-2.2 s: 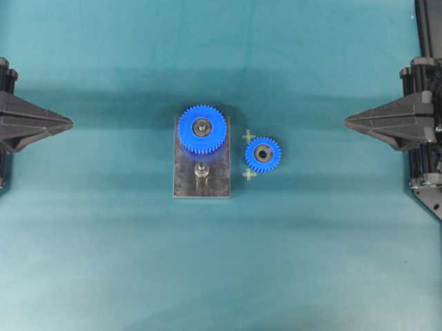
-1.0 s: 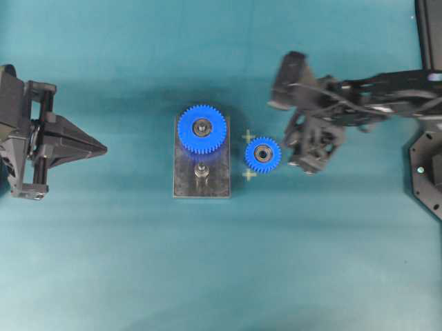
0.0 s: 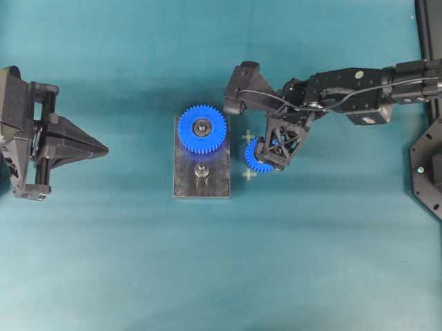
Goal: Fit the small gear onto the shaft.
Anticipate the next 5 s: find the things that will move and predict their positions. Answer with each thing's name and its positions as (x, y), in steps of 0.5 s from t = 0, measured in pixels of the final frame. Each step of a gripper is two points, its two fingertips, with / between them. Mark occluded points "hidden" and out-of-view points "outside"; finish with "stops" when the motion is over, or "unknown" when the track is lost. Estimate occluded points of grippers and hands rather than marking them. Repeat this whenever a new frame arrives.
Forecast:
small blue gear: (263, 154) (264, 153) (219, 159) (213, 161) (207, 163) (203, 165) stops
robot's right gripper: (261, 157)/(273, 126) (264, 151)/(269, 138) (222, 153)/(225, 137) (202, 166)/(205, 150) (202, 164)/(205, 148) (201, 162)/(204, 146) (198, 164)/(203, 139) (192, 153)/(193, 151) (220, 160)/(220, 160) (204, 152)/(204, 152) (194, 152)/(194, 152)

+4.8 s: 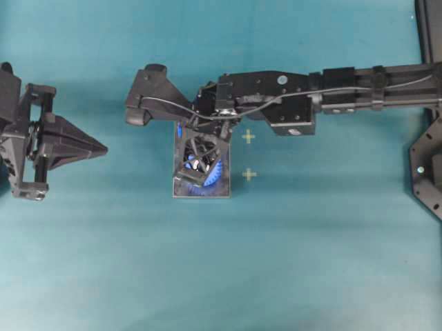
robot's right gripper: (191, 153)/(191, 153) (212, 149)/(212, 149) (214, 151)/(214, 151) (198, 151)/(198, 151) (236, 178)/(236, 178) (205, 149)/(205, 149) (222, 168)/(222, 168) (238, 165)/(238, 165) (258, 149)/(258, 149) (280, 153)/(280, 153) (282, 154)/(282, 154)

